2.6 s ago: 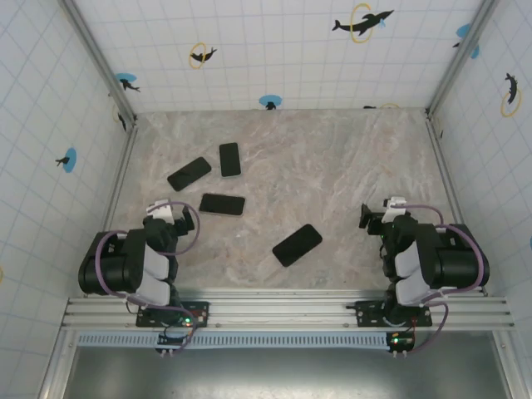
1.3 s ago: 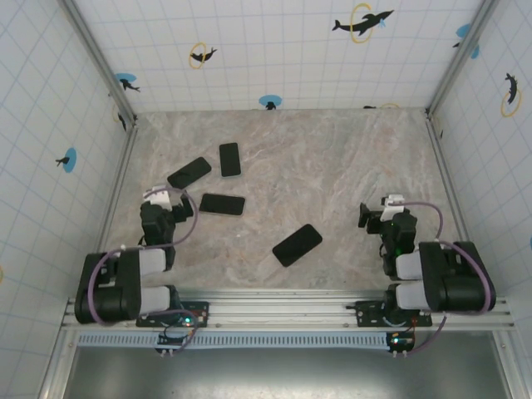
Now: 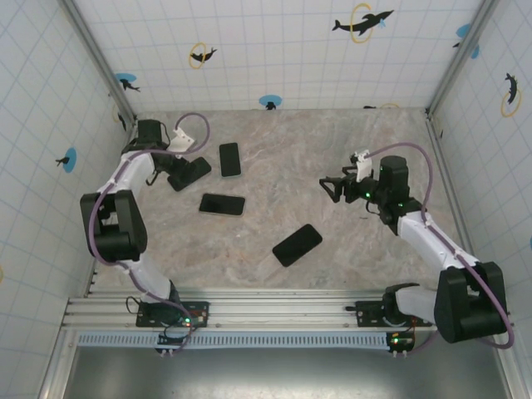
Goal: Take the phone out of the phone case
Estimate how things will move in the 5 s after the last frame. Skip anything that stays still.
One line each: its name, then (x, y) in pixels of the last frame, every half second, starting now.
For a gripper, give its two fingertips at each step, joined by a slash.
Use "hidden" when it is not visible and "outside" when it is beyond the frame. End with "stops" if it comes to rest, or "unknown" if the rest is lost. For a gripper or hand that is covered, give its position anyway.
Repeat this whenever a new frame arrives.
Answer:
blue phone with black screen: (189, 174) (189, 174) (189, 174) (189, 173) (189, 171) (203, 157) (221, 151) (247, 157) (255, 158) (259, 157) (260, 145)
black phone case: (189, 174) (189, 174) (189, 174) (189, 173) (189, 171) (203, 157) (221, 151) (247, 157) (255, 158) (259, 157) (260, 145)
robot's left gripper: (176, 157)/(197, 172) (181, 165)/(198, 178) (182, 168)/(199, 180) (184, 168)/(198, 179) (183, 167)/(198, 175) (184, 149)/(204, 152) (213, 156)/(233, 151) (240, 159)/(259, 153) (245, 161)/(265, 155) (240, 150)/(266, 144) (242, 133)/(254, 123)
robot's right gripper: (320, 180)/(341, 170) (309, 187)/(328, 177) (307, 187)/(326, 178) (307, 188)/(325, 179) (303, 184)/(321, 176) (291, 177)/(307, 173) (268, 172)/(282, 172) (255, 173)/(263, 174) (255, 173)/(258, 173) (260, 172)/(261, 173) (264, 157)/(264, 158)

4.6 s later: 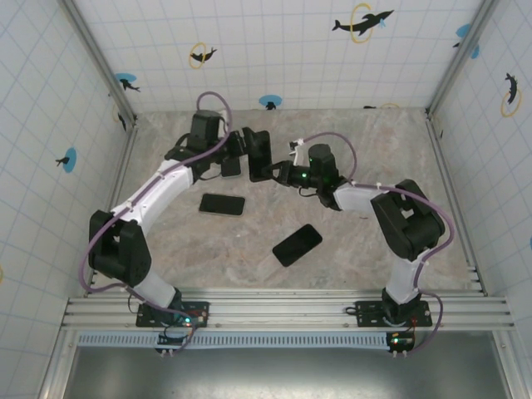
blue phone with black screen: (259, 156) (260, 142) (261, 139) (262, 136) (261, 129) (262, 122) stops
black phone case: (259, 156) (260, 142) (261, 139) (262, 136) (261, 129) (262, 122) stops
robot's left gripper: (235, 146)/(259, 138) (248, 133)/(257, 123) (257, 124)/(259, 119) (259, 121)/(260, 120) (255, 120)/(255, 118) (251, 111)/(251, 109) (252, 110)/(252, 108) (253, 110)/(253, 109) (255, 111)/(255, 109) (257, 114)/(258, 112) (260, 104)/(261, 104)
robot's right gripper: (262, 170)/(264, 170) (263, 156)/(264, 157) (264, 151)/(264, 152) (264, 148)/(264, 149) (266, 146)/(266, 153) (266, 150)/(268, 153) (267, 146)/(268, 148) (268, 144)/(268, 145) (269, 145)/(269, 145) (270, 152)/(272, 152) (280, 166)/(283, 161)

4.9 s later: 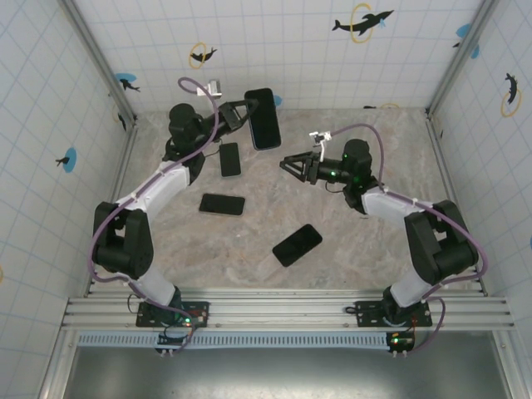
blue phone with black screen: (263, 119) (267, 125) (269, 127) (269, 128) (268, 128) (268, 129) (268, 132) (261, 123) (262, 124) stops
black phone case: (263, 120) (267, 125) (269, 127) (269, 128) (268, 128) (268, 129) (268, 132) (261, 123) (262, 125) stops
robot's left gripper: (257, 103)/(258, 103) (267, 108)/(267, 109) (267, 111)/(268, 112) (268, 112)/(268, 113) (268, 112)/(268, 113) (268, 113)/(268, 114) (268, 113)/(268, 113) (262, 105)/(262, 105) stops
robot's right gripper: (280, 163)/(284, 159) (278, 165)/(280, 155) (272, 161)/(272, 155) (271, 158)/(271, 154) (270, 160)/(270, 156) (269, 161)/(269, 158) (269, 156)/(270, 154) (278, 153)/(282, 145) (284, 146)/(287, 144) (284, 143)/(286, 142) (286, 141)/(287, 140)

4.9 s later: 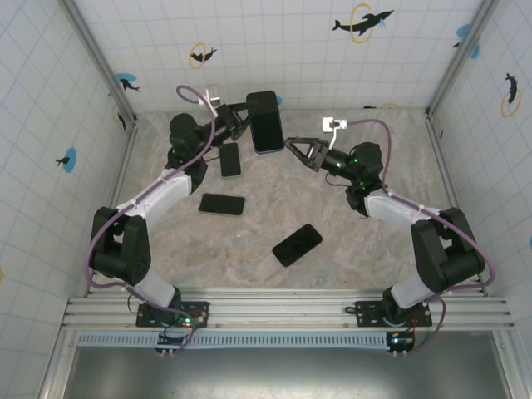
blue phone with black screen: (265, 122) (268, 124) (270, 125) (270, 126) (270, 126) (273, 123) (274, 122) (274, 122) (274, 124) (275, 125) (280, 125)
black phone case: (265, 123) (268, 124) (270, 126) (270, 128) (270, 127) (273, 124) (274, 124) (274, 125) (274, 127) (275, 128) (280, 130)
robot's left gripper: (259, 105)/(259, 104) (259, 103)/(259, 102) (265, 110)/(265, 108) (263, 111)/(263, 110) (263, 124)/(265, 111) (251, 139)/(255, 124) (266, 155)/(269, 141) (275, 149)/(276, 138) (275, 144)/(275, 133) (275, 136)/(275, 134) (280, 134)/(280, 133)
robot's right gripper: (286, 141)/(287, 140) (283, 145)/(285, 144) (276, 140)/(277, 141) (273, 138)/(272, 139) (274, 135)/(274, 136) (276, 133)/(276, 133) (278, 130)/(278, 131) (276, 132)/(276, 132) (275, 131)/(275, 131) (277, 136)/(277, 136) (282, 139)/(282, 139)

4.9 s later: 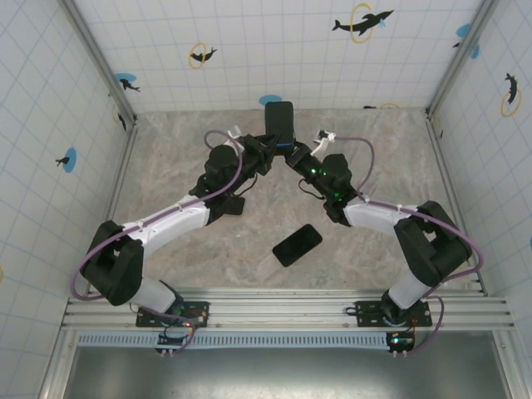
blue phone with black screen: (279, 124) (281, 128) (280, 126) (291, 114) (264, 114) (215, 145) (186, 164) (176, 170) (174, 170) stops
black phone case: (279, 129) (281, 134) (281, 132) (283, 136) (287, 138) (274, 146) (264, 151) (260, 153) stops
robot's left gripper: (279, 134)/(279, 133) (280, 138)/(280, 137) (280, 137)/(280, 135) (293, 129)/(293, 127) (269, 122)/(270, 120) (213, 157)/(213, 156) (182, 175)/(182, 174) (174, 177)/(174, 176) (172, 175)/(172, 174) (173, 179)/(174, 173) (166, 181)/(168, 171)
robot's right gripper: (281, 138)/(281, 139) (284, 143)/(284, 144) (283, 142)/(284, 142) (287, 141)/(287, 141) (290, 147)/(291, 148) (276, 156)/(277, 157) (263, 159)/(264, 159) (262, 161)/(263, 162) stops

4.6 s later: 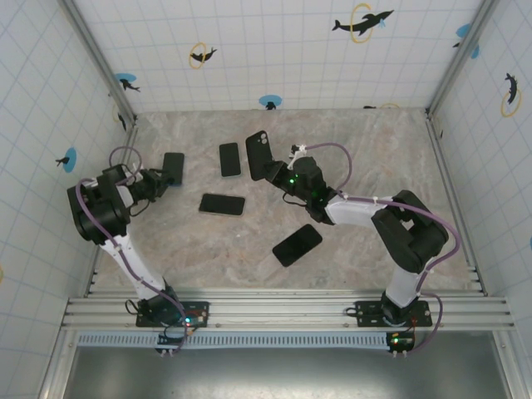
black phone case: (259, 155) (259, 156) (259, 157) (258, 157) (253, 159) (248, 160) (245, 159) (243, 157) (241, 155) (221, 160) (202, 166)
robot's left gripper: (171, 180)/(172, 172) (165, 181)/(168, 171) (160, 184)/(165, 172) (156, 188)/(163, 176) (154, 187)/(163, 175) (201, 169)/(210, 160) (227, 165)/(235, 159) (236, 161)/(237, 161) (230, 156)/(230, 156) (196, 166)/(196, 166) (183, 164)/(183, 164)
robot's right gripper: (262, 164)/(262, 164) (261, 164)/(262, 164) (261, 164)/(262, 165) (260, 165)/(260, 166) (255, 164)/(255, 165) (249, 168)/(249, 168) (249, 168)/(249, 168) (250, 166)/(250, 166) (246, 162)/(254, 168) (258, 162)/(270, 169) (266, 163)/(278, 170)

